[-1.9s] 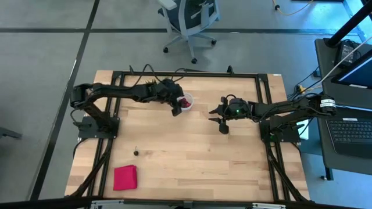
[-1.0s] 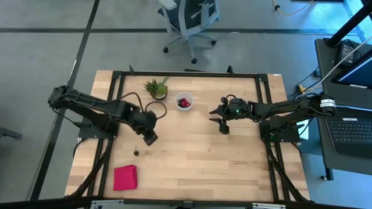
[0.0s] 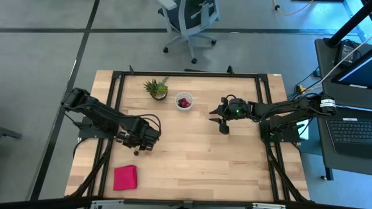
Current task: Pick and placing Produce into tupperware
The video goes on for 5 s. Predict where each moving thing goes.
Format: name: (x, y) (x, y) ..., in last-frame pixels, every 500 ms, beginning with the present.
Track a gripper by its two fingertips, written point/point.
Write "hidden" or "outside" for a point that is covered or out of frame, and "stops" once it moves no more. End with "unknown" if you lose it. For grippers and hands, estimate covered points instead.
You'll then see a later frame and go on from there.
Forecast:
dark cherry: (136, 153) (136, 153) (136, 153) (137, 153) (142, 153) (172, 135) (184, 116) hidden hidden hidden hidden
robot's left gripper: (131, 148)/(139, 150) (132, 149)/(139, 151) (132, 153)/(140, 154) (134, 153)/(139, 154) (138, 154)/(141, 156) (178, 134)/(178, 136) (185, 104)/(186, 107) (183, 103)/(184, 105) (186, 99)/(188, 102) stops

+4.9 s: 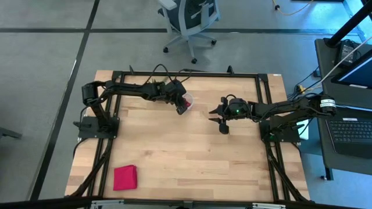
robot's left gripper: (184, 99)/(186, 102) (184, 99)/(186, 102) (184, 96)/(187, 102) (169, 92)/(171, 99) (155, 97)/(157, 104) (150, 96)/(153, 103) (145, 94)/(148, 101) (141, 91)/(145, 97) stops
robot's right gripper: (209, 119)/(209, 113) (209, 119)/(209, 113) (209, 119)/(209, 113) (211, 114)/(212, 108) (227, 104)/(228, 98) (231, 106)/(232, 100) (234, 105)/(236, 99) stops

